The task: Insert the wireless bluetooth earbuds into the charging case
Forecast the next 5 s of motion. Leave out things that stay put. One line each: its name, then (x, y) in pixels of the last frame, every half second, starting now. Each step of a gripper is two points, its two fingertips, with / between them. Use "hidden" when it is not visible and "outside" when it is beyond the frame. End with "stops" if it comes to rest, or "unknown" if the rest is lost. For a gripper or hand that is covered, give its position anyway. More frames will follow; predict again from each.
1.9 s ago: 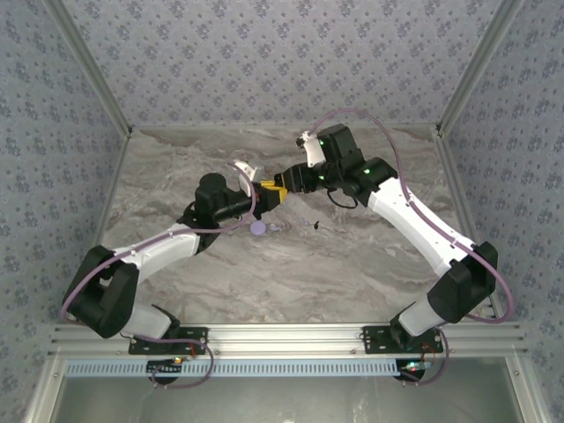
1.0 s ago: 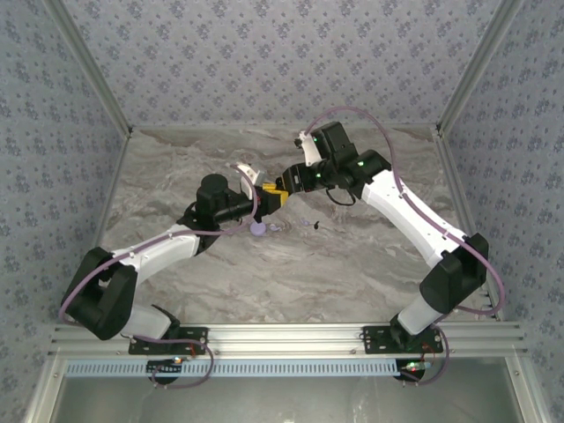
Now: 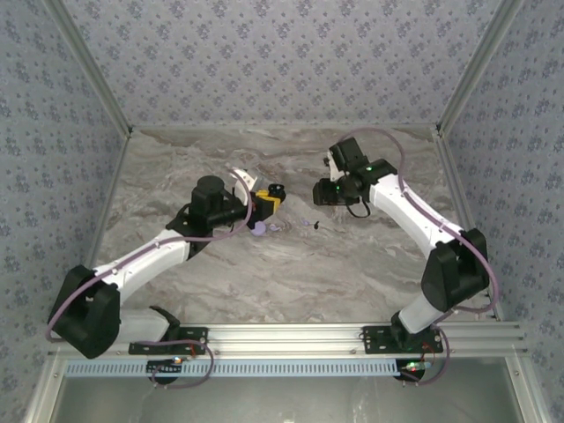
black earbud: (316, 225) (316, 225) hidden hidden hidden (325, 219) stops
robot's right gripper: (318, 198)/(331, 198) (318, 221)/(328, 222) (315, 227)/(324, 228) (313, 228)/(322, 229) (316, 225)/(321, 225) (323, 219)/(332, 219) (321, 216)/(331, 216) (328, 214)/(334, 214) (330, 214)/(335, 214) (324, 211)/(329, 211) (314, 218)/(318, 216)

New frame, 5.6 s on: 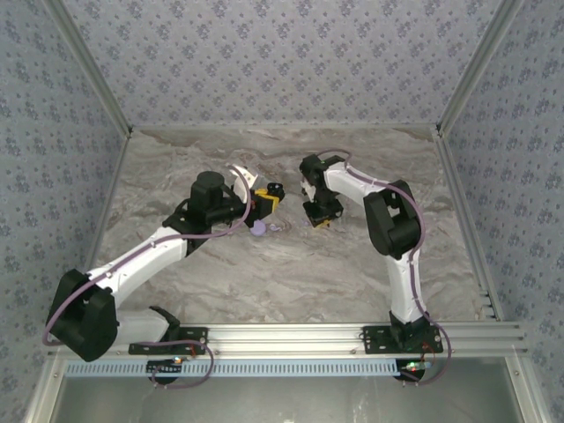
black charging case: (275, 192) (274, 193) (274, 193) (274, 193) (274, 193) (274, 193) (275, 194) (277, 195) (280, 199) (283, 202) (287, 199)
black earbud: (326, 223) (326, 223) (326, 223) (326, 223) (326, 223) (326, 223) (327, 222) (326, 215) (322, 202) hidden hidden
robot's left gripper: (273, 197)/(276, 200) (272, 198)/(276, 201) (272, 198)/(276, 201) (272, 198)/(276, 201) (273, 198)/(276, 201) (273, 198)/(276, 201) (273, 198)/(276, 201) (275, 200)/(278, 203) (278, 204)/(282, 206) (282, 207)/(285, 208) (288, 202)/(291, 203)
robot's right gripper: (318, 225)/(323, 223) (316, 217)/(324, 214) (318, 212)/(329, 212) (319, 216)/(330, 217) (320, 218)/(329, 219) (321, 220)/(330, 221) (324, 220)/(329, 220) (324, 211)/(328, 211) (318, 191)/(322, 191) (304, 184)/(308, 184) (293, 182)/(297, 182)

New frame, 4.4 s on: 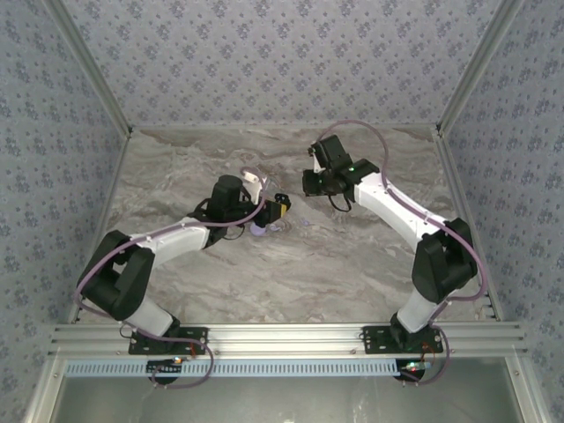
black charging case: (282, 203) (286, 199) (290, 196) (291, 193) stops
robot's left gripper: (281, 207)/(284, 208) (287, 204)/(289, 205) (290, 199)/(293, 200) stops
robot's right gripper: (307, 185)/(311, 184) (295, 182)/(299, 182) (290, 180)/(294, 180) (288, 181)/(292, 180) (288, 179)/(293, 179) (287, 180)/(292, 179) (286, 181)/(291, 180) (284, 184)/(292, 181) (283, 184)/(294, 181) (283, 181)/(295, 178) (283, 180)/(295, 177)

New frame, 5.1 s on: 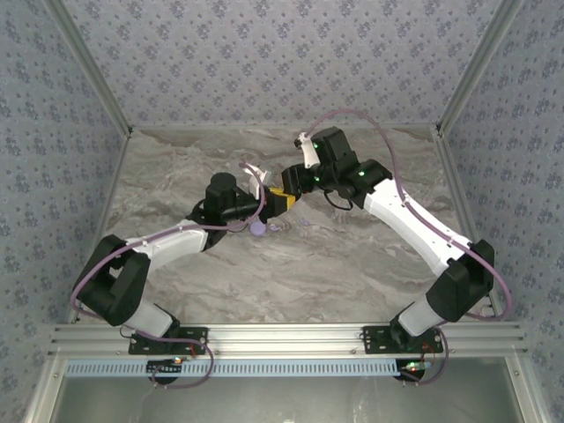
robot's right gripper: (285, 178)/(298, 175) (308, 175)/(310, 174) (303, 182)/(305, 181) (296, 188)/(299, 187) (290, 191)/(293, 190) (286, 190)/(289, 188) (298, 179)/(303, 178) (308, 179)/(312, 179) (302, 180)/(306, 180) (296, 180)/(299, 180) (296, 185)/(298, 185)

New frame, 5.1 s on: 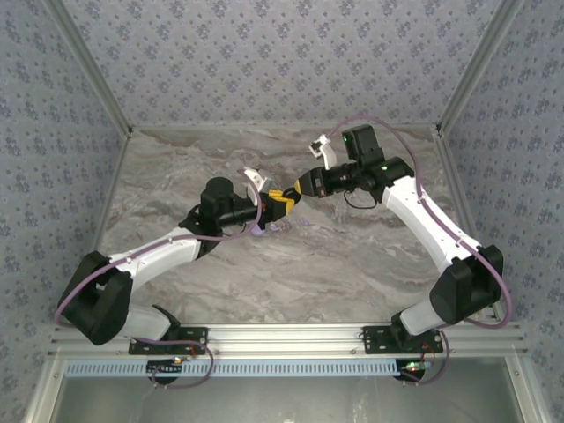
black charging case: (292, 196) (289, 195) (290, 194) (286, 187) (280, 175) (281, 168) stops
robot's left gripper: (290, 198)/(292, 201) (288, 198)/(291, 201) (290, 197)/(292, 200) (284, 180)/(287, 181) (276, 177)/(279, 176) (279, 171)/(282, 170) (280, 167)/(285, 165) (272, 171)/(281, 167) (240, 170)/(252, 167) (236, 204)/(243, 202) (248, 216)/(252, 215)
robot's right gripper: (295, 188)/(298, 188) (293, 194)/(299, 193) (293, 195)/(304, 193) (305, 188)/(317, 185) (318, 190)/(332, 189) (319, 194)/(332, 193) (318, 195)/(332, 194) (318, 197)/(332, 196) (311, 203)/(324, 202) (279, 219)/(287, 218) (267, 234)/(270, 234)

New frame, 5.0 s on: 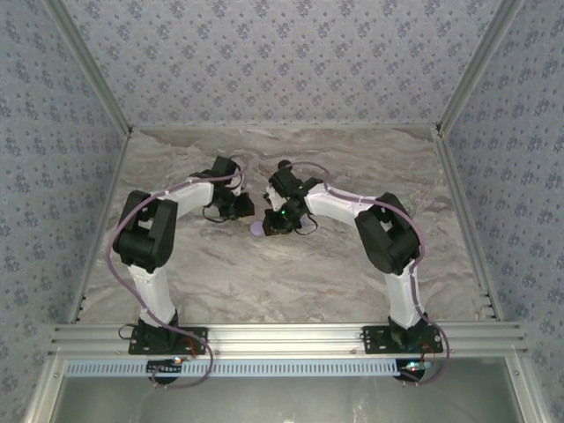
robot's left gripper: (248, 216)/(252, 215) (251, 216)/(254, 216) (241, 226)/(244, 225) (233, 230)/(239, 228) (231, 232)/(239, 227) (236, 233)/(244, 227) (239, 234)/(246, 228) (244, 232)/(250, 227) (247, 230)/(250, 227) (248, 228)/(250, 225) (247, 212)/(250, 209)
robot's right gripper: (267, 234)/(270, 234) (265, 235)/(267, 235) (261, 228)/(263, 228) (263, 225)/(266, 225) (258, 221)/(265, 221) (256, 224)/(262, 225) (256, 227)/(262, 228) (256, 227)/(261, 228) (257, 227)/(261, 228) (261, 225)/(267, 226) (269, 206)/(278, 209)

